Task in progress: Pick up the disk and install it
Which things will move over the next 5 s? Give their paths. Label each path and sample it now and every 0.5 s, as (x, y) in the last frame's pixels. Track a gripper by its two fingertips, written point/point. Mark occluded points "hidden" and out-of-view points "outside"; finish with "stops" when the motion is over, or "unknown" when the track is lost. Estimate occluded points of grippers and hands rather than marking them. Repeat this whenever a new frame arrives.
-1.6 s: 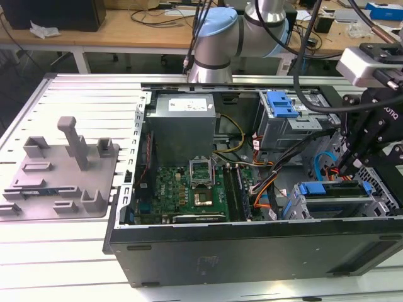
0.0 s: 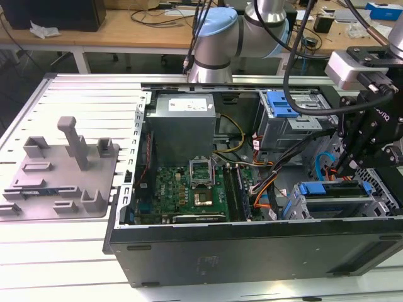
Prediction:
gripper: (342, 170)/(344, 173) (342, 170)/(344, 173) (342, 175)/(344, 178) (341, 176)/(343, 179) (341, 177)/(343, 180) (340, 178)/(342, 181) (340, 179)/(341, 182) (339, 180)/(340, 183) (338, 181)/(339, 184) (337, 182)/(339, 185) (336, 177)/(341, 187)

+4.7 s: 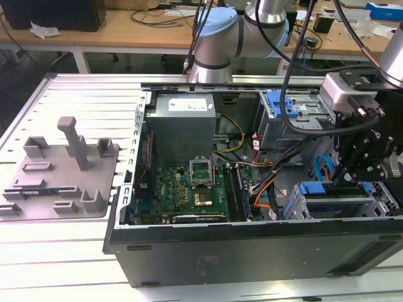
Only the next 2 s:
gripper: (337, 182)/(339, 185) (336, 175)/(342, 185) (336, 170)/(341, 180) (336, 174)/(336, 174) (336, 174)/(336, 174)

